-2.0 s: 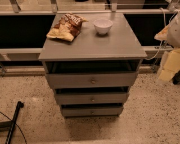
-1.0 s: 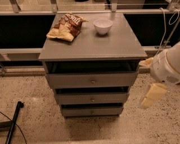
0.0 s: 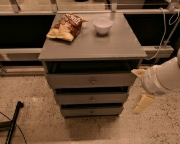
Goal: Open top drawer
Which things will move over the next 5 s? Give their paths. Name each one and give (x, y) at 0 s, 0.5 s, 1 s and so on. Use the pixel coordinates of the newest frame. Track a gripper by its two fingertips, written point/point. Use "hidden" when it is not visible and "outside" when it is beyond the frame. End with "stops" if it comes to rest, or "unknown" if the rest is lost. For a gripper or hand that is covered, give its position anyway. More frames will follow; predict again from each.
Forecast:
gray top drawer: (92, 74) (92, 74) (92, 74) (92, 74) (92, 74) (92, 74) (92, 74) (92, 74) (92, 74) (92, 76) (92, 78)
robot gripper with yellow fingers: (131, 71)/(134, 113) (131, 67)/(133, 109) (125, 67)/(130, 106) (118, 67)/(127, 101) (114, 67)/(126, 97) (113, 66)/(122, 94) (111, 65)/(118, 93) (110, 70)/(113, 87) (110, 70)/(112, 83) (111, 73)/(113, 88) (112, 76)/(115, 93)

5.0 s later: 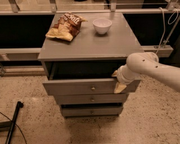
gray top drawer: (92, 78) (92, 78) (92, 78) (92, 79) (93, 81) (93, 82) stops
robot gripper with yellow fingers: (112, 76)/(115, 93) (111, 76)/(115, 94) (111, 76)/(115, 95) (111, 77)/(115, 97) (111, 81)/(115, 98) (110, 79)/(119, 102) (109, 77)/(122, 107) (107, 77)/(119, 101) (106, 76)/(116, 95) (107, 76)/(114, 90) (111, 79)/(115, 87)

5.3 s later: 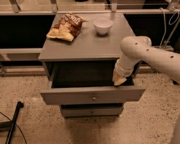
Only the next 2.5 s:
gray top drawer: (93, 84) (93, 84) (93, 85) (93, 89) (93, 93) (93, 93)
robot gripper with yellow fingers: (113, 81)/(115, 85) (114, 84)/(116, 87) (114, 87)/(116, 89) (113, 93)/(115, 95) (112, 98)/(114, 100) (112, 94)/(115, 98)

